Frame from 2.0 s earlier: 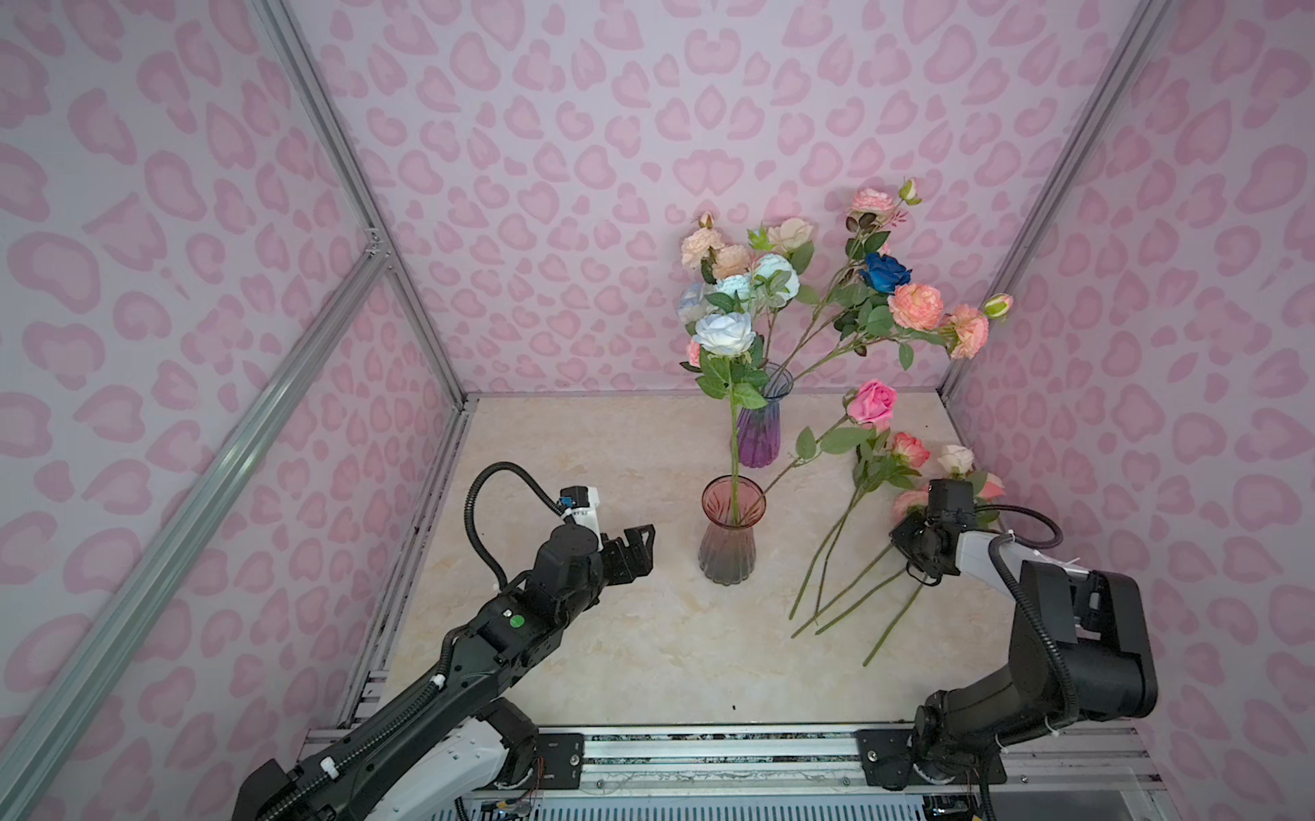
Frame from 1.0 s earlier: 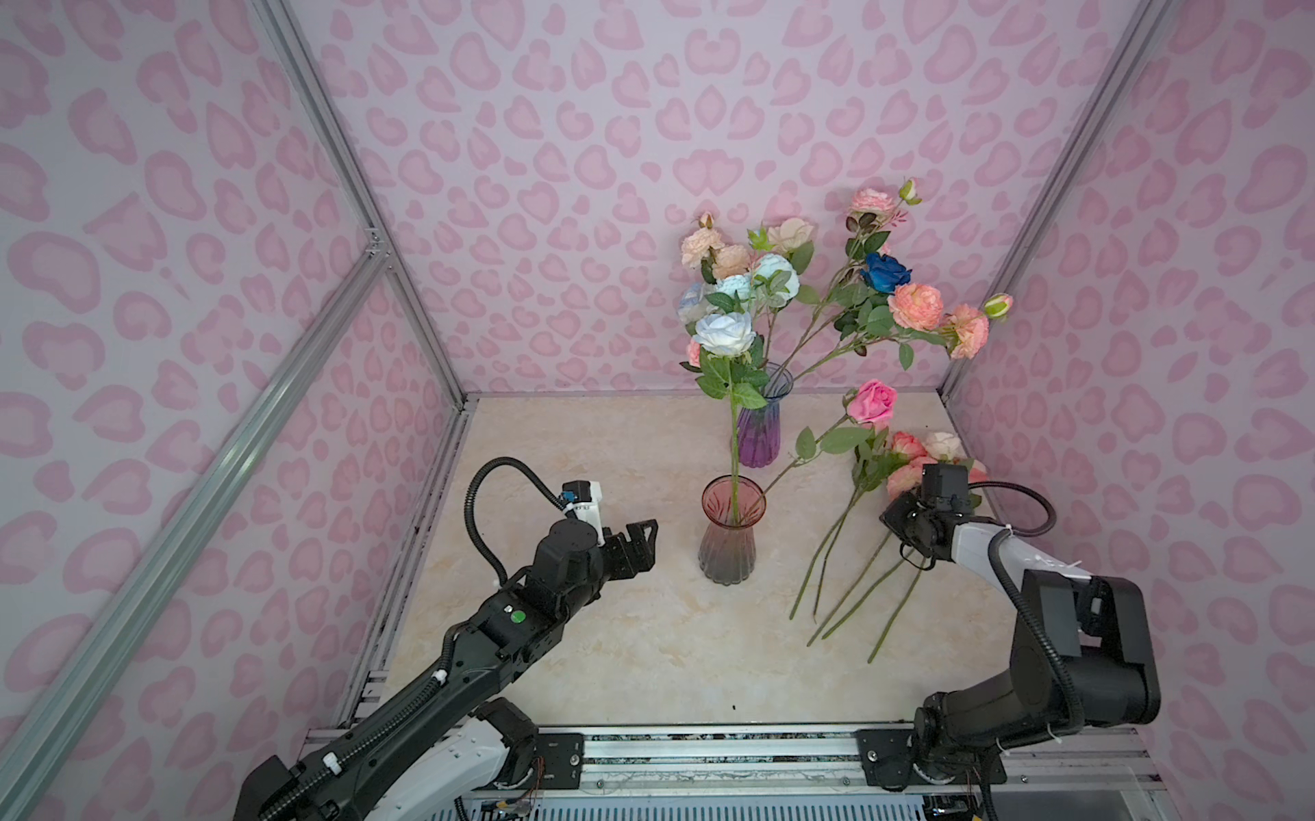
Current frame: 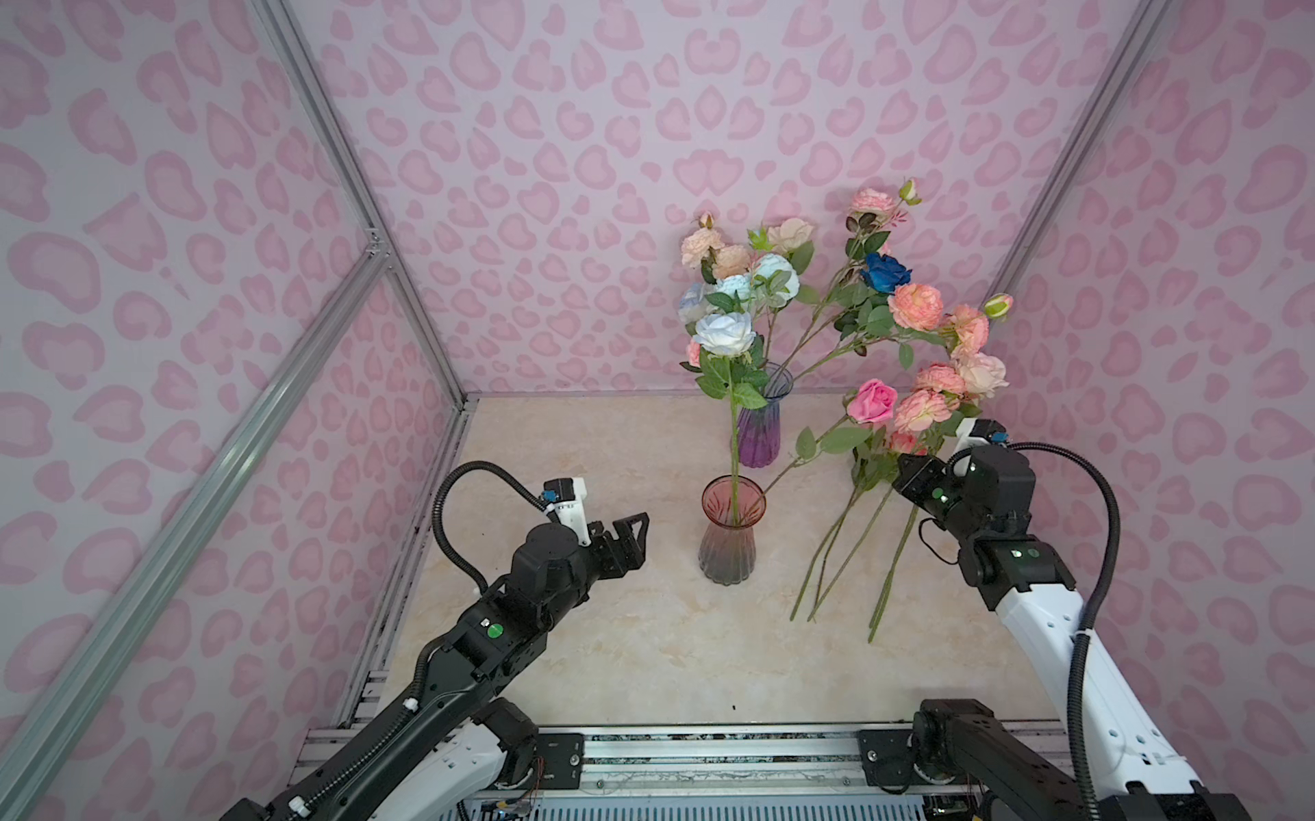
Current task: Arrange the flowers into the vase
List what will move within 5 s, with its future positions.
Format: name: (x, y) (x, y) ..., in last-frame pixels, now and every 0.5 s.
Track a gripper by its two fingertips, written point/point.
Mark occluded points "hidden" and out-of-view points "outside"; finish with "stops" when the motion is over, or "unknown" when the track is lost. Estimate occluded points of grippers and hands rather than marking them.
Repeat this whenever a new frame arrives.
peach peony spray: (894, 468) (855, 502) (863, 492) (936, 429) (927, 350) (754, 324) (709, 364) (703, 425) (680, 433) stops
salmon pink rose: (918, 484) (888, 510) stops
cream white rose: (931, 468) (893, 492) stops
robot's left gripper: (603, 524)/(646, 517) (600, 528)/(644, 521) (600, 532)/(644, 525) (602, 521)/(645, 514) (567, 538)/(608, 526) (581, 557)/(617, 544) (579, 553)/(617, 542) (578, 553)/(618, 541) (581, 552)/(622, 540) (594, 543)/(635, 532) (616, 532)/(654, 523)
robot's right gripper: (901, 457)/(902, 458) (853, 492)/(854, 493) (862, 478)/(863, 478) (918, 460)/(920, 460) (908, 387)/(909, 387) (755, 367)/(756, 366) (714, 389)/(716, 388) (705, 455)/(711, 451) (711, 471)/(725, 461) (786, 474)/(800, 468) (920, 525)/(933, 532)

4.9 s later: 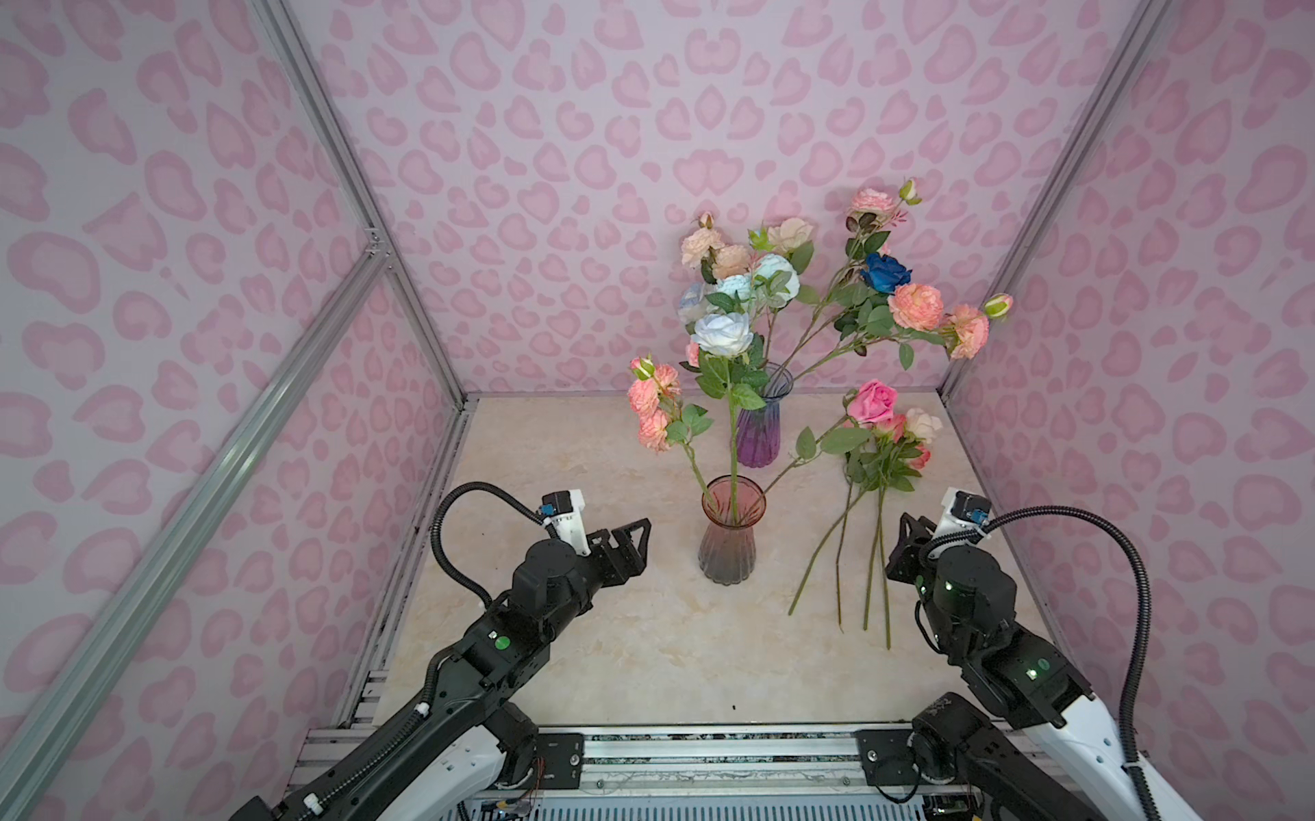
salmon pink rose: (884, 513) (884, 513) (884, 513) (879, 505) (884, 485) (926, 437) (996, 402) (978, 330) (822, 281) (752, 328) (725, 421)
robot's left gripper: (609, 532)/(649, 523) (634, 547)/(669, 538) (629, 546)/(664, 537) (628, 547)/(664, 539) (625, 546)/(660, 538) (618, 534)/(656, 528) (612, 533)/(651, 526) (605, 530)/(645, 523) (592, 530)/(633, 523) stops
robot's right gripper: (903, 516)/(917, 519) (897, 515)/(897, 515) (878, 505)/(886, 509) (879, 503)/(880, 504) (879, 486)/(880, 486) (903, 472)/(903, 473) (947, 457)/(948, 457) (924, 400)/(924, 400) (773, 368)/(773, 367) (736, 398)/(736, 397) (724, 450)/(729, 447)

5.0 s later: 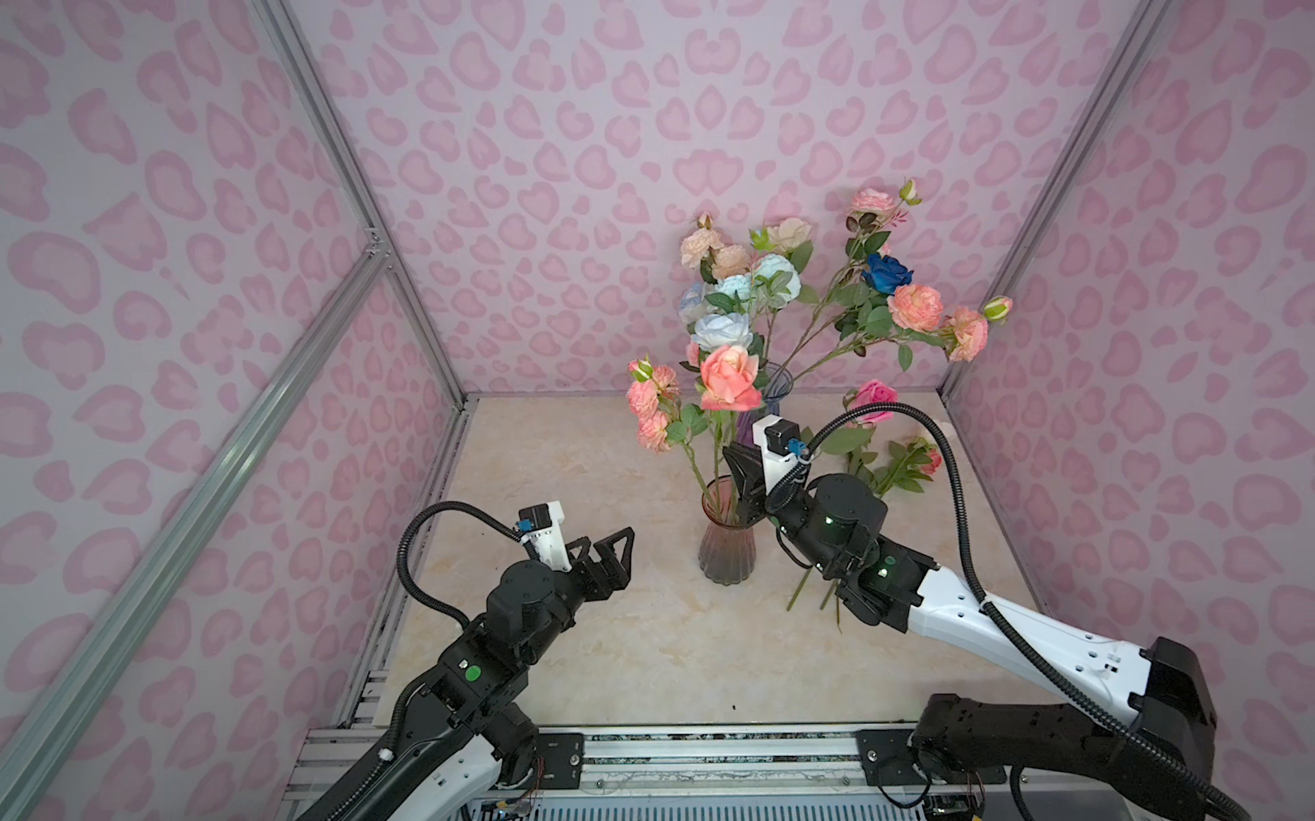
cream white rose: (890, 491) (890, 491) (890, 491) (890, 491) (890, 491) (890, 491) (893, 500) (935, 472) (967, 415) (893, 322) (819, 300)
robot's right gripper: (724, 450)/(729, 447) (762, 456)/(768, 453) (878, 482)/(885, 483) (918, 512)/(927, 520) (883, 496)/(892, 502) (878, 495)/(886, 500) (881, 498)/(882, 498) (915, 483)/(915, 484) (920, 449)/(921, 449) (830, 385)/(830, 385) (777, 346)/(778, 346)

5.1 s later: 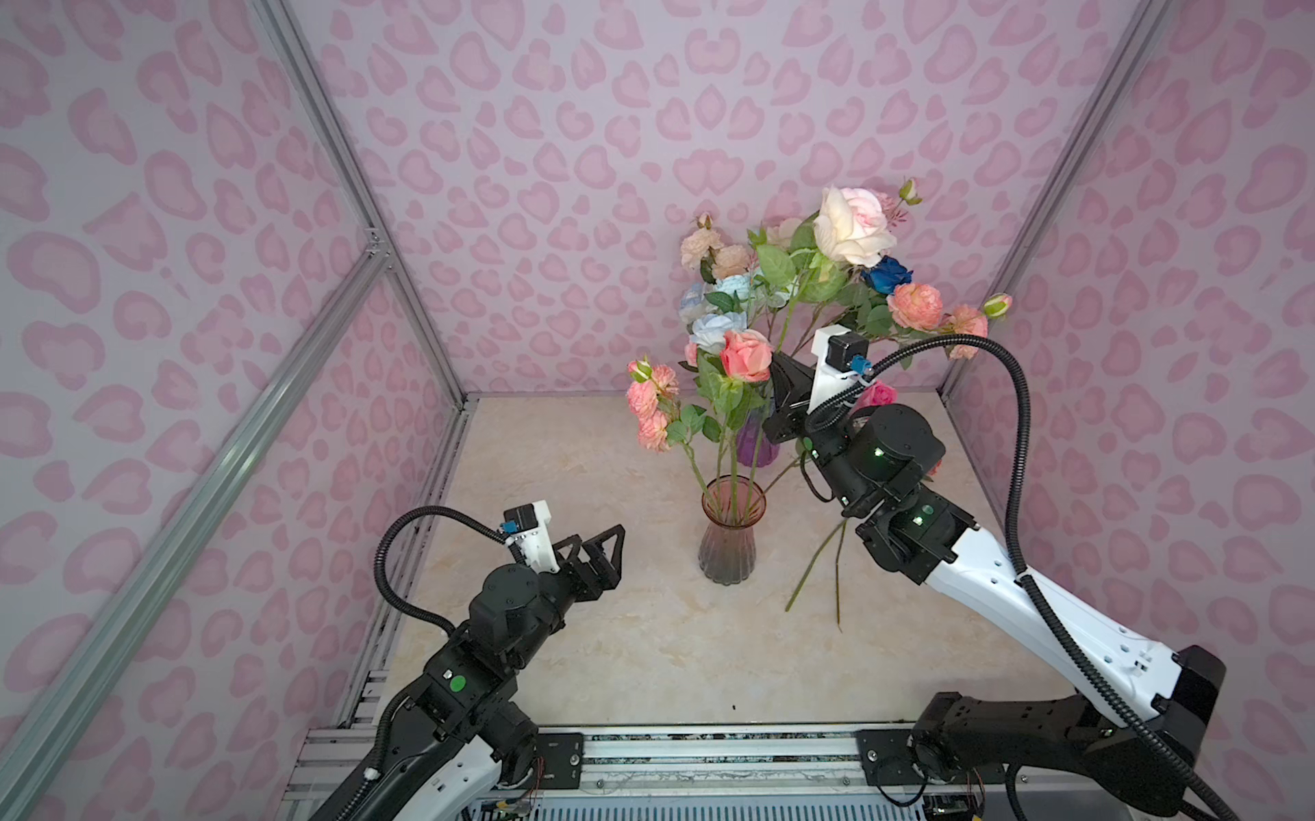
cream white rose: (805, 300) (791, 365) (781, 393) (784, 406) (795, 408) (807, 410) stops
robot's left gripper: (581, 537)/(622, 529) (583, 541)/(626, 533) (586, 541)/(629, 533) (592, 537)/(635, 528) (601, 536)/(642, 528) (624, 560)/(660, 549) (619, 556)/(656, 546) stops
robot's right gripper: (771, 356)/(772, 356) (759, 412)/(760, 412) (750, 433)/(762, 429) (798, 465)/(813, 461) (899, 494)/(913, 498) (875, 493)/(887, 501) (865, 498)/(873, 505) (882, 498)/(882, 498) (878, 481)/(889, 489) (866, 493)/(876, 500) (868, 499)/(869, 500)

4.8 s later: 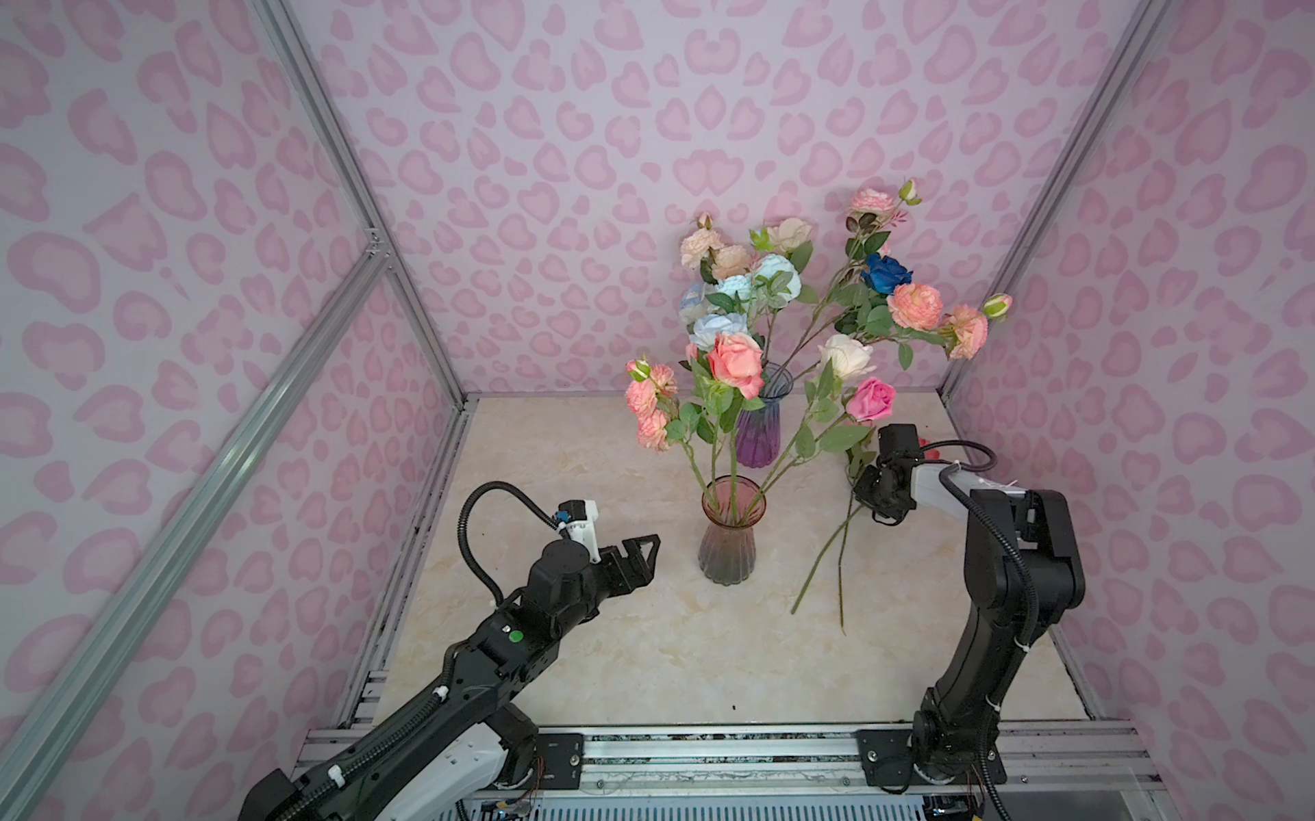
coral red rose: (869, 499) (873, 507) (910, 480) (939, 447) (939, 396) (960, 365) (912, 275) (795, 302) (775, 353) (760, 390) (781, 421)
robot's left gripper: (618, 549)/(657, 539) (615, 548)/(654, 539) (610, 548)/(649, 539) (606, 538)/(645, 529) (585, 520)/(627, 512) (586, 522)/(629, 513) (589, 524)/(632, 515) (582, 529)/(625, 520) (582, 535)/(626, 525) stops
robot's right gripper: (864, 498)/(873, 503) (873, 498)/(874, 498) (904, 486)/(905, 487) (928, 454)/(928, 454) (916, 433)/(917, 433) (929, 415)/(930, 415) (872, 356)/(873, 356) (781, 373)/(782, 372) (756, 420)/(756, 420) (750, 457)/(751, 456) (757, 472)/(766, 467)

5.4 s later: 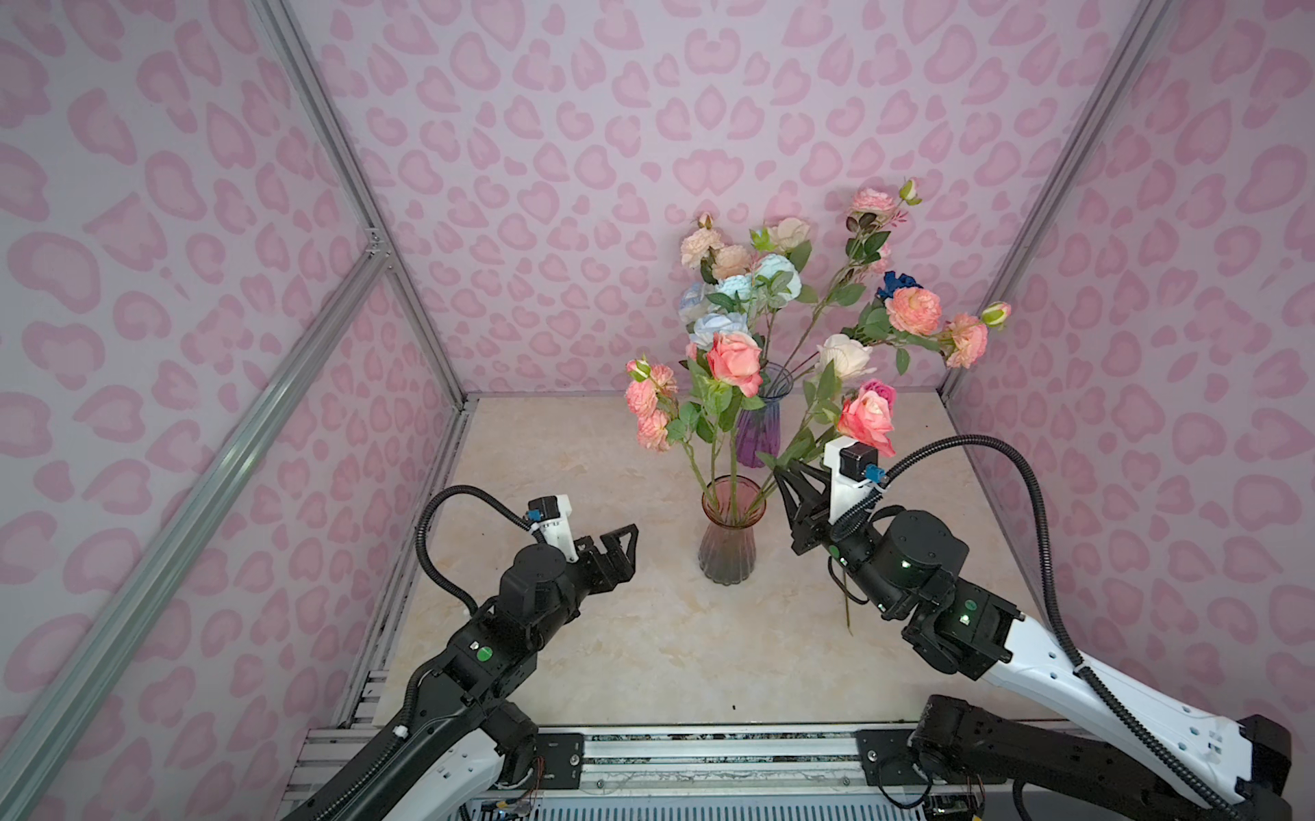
coral red rose: (826, 449) (836, 456) (839, 465) (840, 474) stops
robot's right gripper: (776, 469)/(788, 463) (798, 468)/(815, 461) (810, 490)/(836, 480) (847, 503)/(870, 498) (905, 515)/(926, 528) (873, 484)/(889, 493) (850, 484)/(864, 490) stops

